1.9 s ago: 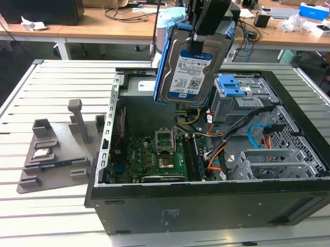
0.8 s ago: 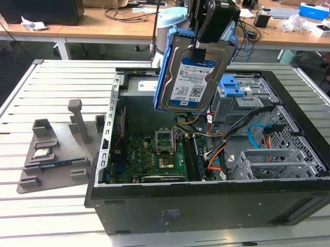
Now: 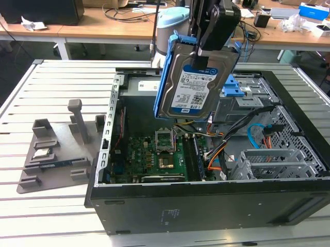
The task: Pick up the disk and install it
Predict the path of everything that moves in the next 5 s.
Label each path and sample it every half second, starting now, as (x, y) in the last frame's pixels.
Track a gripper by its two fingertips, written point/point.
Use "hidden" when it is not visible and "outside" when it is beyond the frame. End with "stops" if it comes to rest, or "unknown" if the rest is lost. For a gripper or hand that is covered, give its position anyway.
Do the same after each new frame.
hard disk in blue caddy: (196, 78) (198, 83) (199, 88) (201, 93) (202, 97) (204, 103) (206, 110) (208, 116) (211, 125) (216, 128) (226, 126)
gripper: (197, 59)/(201, 67) (199, 64)/(203, 73) (200, 68)/(204, 78) (201, 72)/(206, 83) (203, 78)/(207, 89) (205, 84)/(210, 96) (206, 89)/(211, 101) (208, 94)/(213, 107) (211, 103)/(217, 117) (214, 106)/(220, 121) (227, 106)/(234, 121)

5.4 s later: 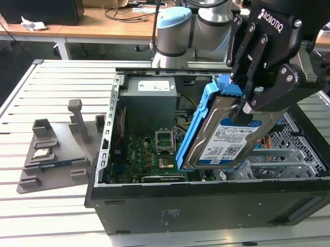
hard disk in blue caddy: (235, 125) (249, 122) (260, 120) (268, 120) (276, 119) (285, 116) (290, 116) (295, 115) (300, 115) (305, 115) (310, 115)
gripper: (236, 104)/(244, 118) (250, 100)/(258, 114) (263, 99)/(272, 112) (271, 100)/(281, 113) (278, 99)/(288, 112) (284, 97)/(294, 109) (293, 96)/(304, 108) (297, 97)/(308, 109) (303, 95)/(313, 107) (309, 95)/(320, 106) (315, 95)/(325, 107)

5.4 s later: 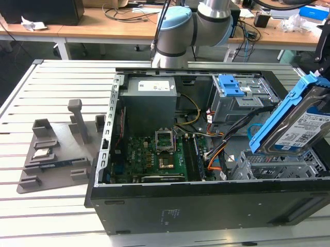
hard disk in blue caddy: (314, 115) (313, 116) (312, 117) (312, 119) (310, 121) (308, 123) (306, 125) (302, 125) (295, 124) (292, 123) (292, 121)
gripper: (315, 95)/(326, 107) (315, 95)/(326, 107) (315, 95)/(326, 107) (313, 99)/(324, 110) (311, 102)/(321, 114) (306, 108)/(316, 120) (302, 113)/(310, 125) (297, 115)/(306, 127) (286, 115)/(294, 127) (280, 115)/(288, 127) (283, 112)/(291, 124)

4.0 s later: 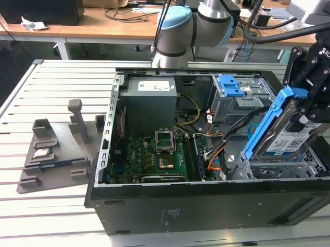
hard disk in blue caddy: (295, 124) (292, 123) (292, 121) (294, 119) (302, 114) (310, 108) (317, 103) (325, 99) (329, 98) stops
gripper: (286, 115)/(294, 127) (280, 115)/(288, 127) (283, 112)/(291, 124) (292, 110)/(300, 122) (300, 108)/(308, 120) (309, 96)/(319, 108) (315, 87)/(326, 99) (326, 87)/outside outside outside outside

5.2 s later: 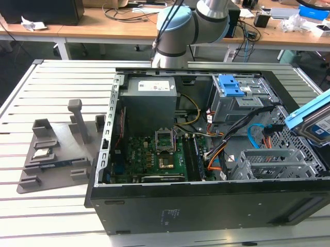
hard disk in blue caddy: (329, 100) (329, 100) (329, 99) (329, 100) (329, 103) (328, 105) (326, 108) (319, 110) (308, 111) (294, 111) (288, 112)
gripper: outside outside outside outside outside (323, 95)/outside (320, 97)/outside (318, 102)/(328, 114) (303, 103)/(313, 115) (285, 103)/(293, 116) (285, 103)/(293, 116)

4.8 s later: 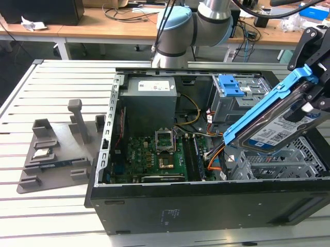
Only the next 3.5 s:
hard disk in blue caddy: (286, 112) (291, 112) (298, 113) (306, 114) (309, 115) (309, 118) (307, 121) (304, 126)
gripper: (284, 103)/(293, 116) (288, 104)/(296, 117) (295, 106)/(304, 118) (302, 106)/(311, 119) (305, 107)/(314, 119) (303, 111)/(312, 123) (302, 113)/(311, 125) (299, 117)/(308, 129)

